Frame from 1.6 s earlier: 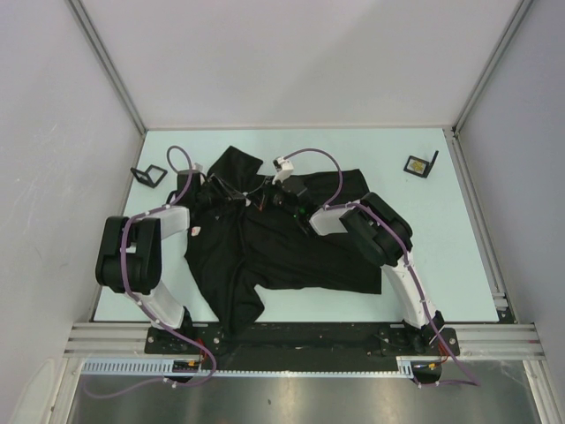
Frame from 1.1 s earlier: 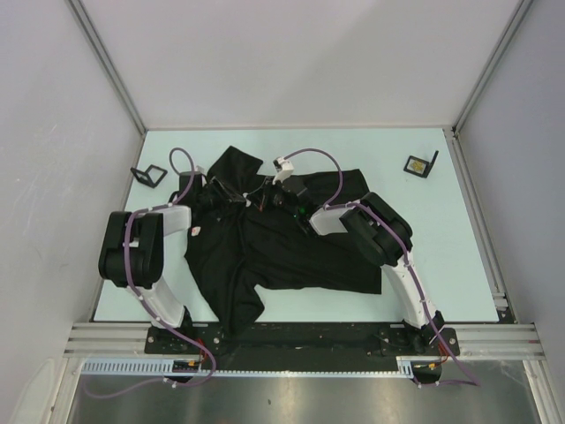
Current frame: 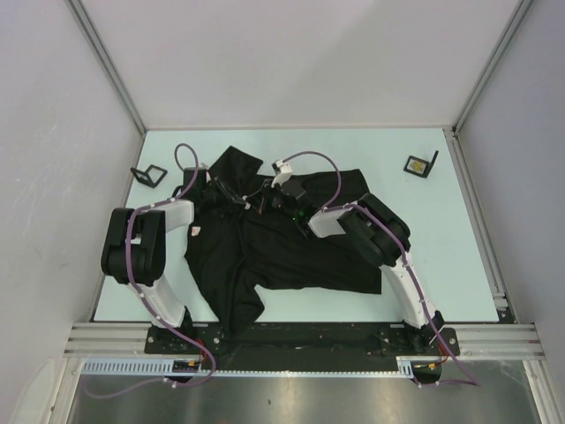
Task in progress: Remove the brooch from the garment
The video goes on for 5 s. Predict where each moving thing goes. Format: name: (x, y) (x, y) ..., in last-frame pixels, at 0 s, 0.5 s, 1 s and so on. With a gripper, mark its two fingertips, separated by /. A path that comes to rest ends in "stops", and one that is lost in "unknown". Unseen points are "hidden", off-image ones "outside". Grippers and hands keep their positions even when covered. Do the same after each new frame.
round white brooch: (247, 202) (247, 201) (248, 201) (242, 189) (232, 196) (229, 196) (227, 195) stops
robot's left gripper: (241, 205)/(243, 202) (231, 207)/(238, 200) (219, 191)/(231, 181) (224, 205)/(233, 201) (226, 204)/(230, 203) (220, 210)/(224, 207) (221, 202)/(223, 201) (220, 199)/(220, 199) stops
robot's right gripper: (247, 199)/(247, 199) (247, 201)/(247, 201) (250, 197)/(250, 197) (247, 183)/(247, 183) (234, 192)/(234, 192) (232, 190)/(232, 190) (231, 189)/(231, 189) (228, 191)/(228, 191) stops

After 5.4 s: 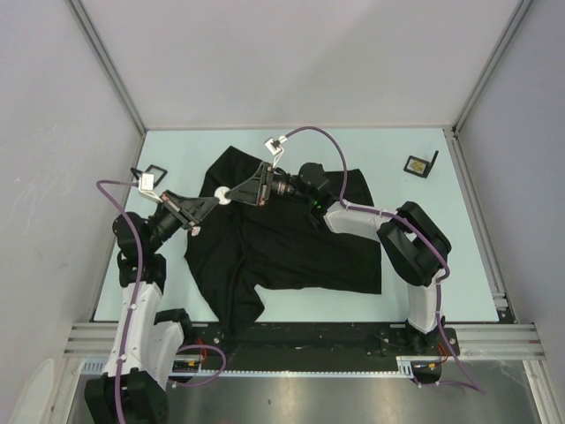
robot's left gripper: (217, 198)/(217, 198) (216, 199)/(216, 199) (215, 199)/(215, 199) (215, 200)/(215, 200) (214, 201)/(214, 201) (184, 176)/(184, 176) (165, 142)/(165, 142) (157, 152)/(157, 152) (149, 165)/(149, 165) (150, 173)/(150, 173) (150, 173)/(150, 173)
robot's right gripper: (226, 195)/(226, 194) (224, 195)/(225, 195) (222, 195)/(223, 195) (224, 194)/(226, 194) (229, 197)/(234, 196) (255, 179)/(263, 178) (273, 171)/(282, 171) (288, 167)/(296, 168) stops

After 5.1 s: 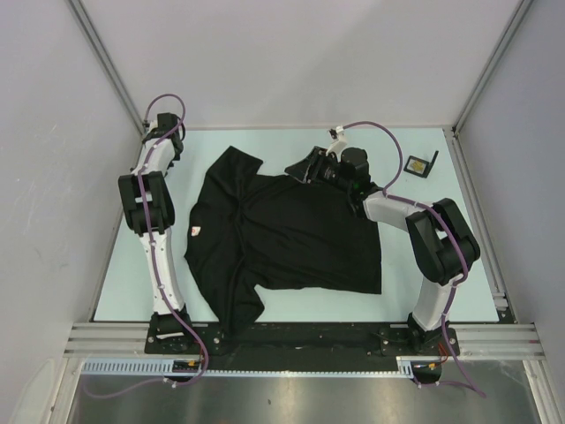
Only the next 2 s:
robot's left gripper: (150, 173)/(150, 173) (150, 172)/(150, 172) (149, 170)/(154, 170) (168, 142)/(179, 138) (262, 163)/(274, 165)
robot's right gripper: (287, 169)/(293, 170) (286, 169)/(293, 170) (286, 169)/(293, 170) (286, 170)/(293, 171) (310, 169)/(322, 169)

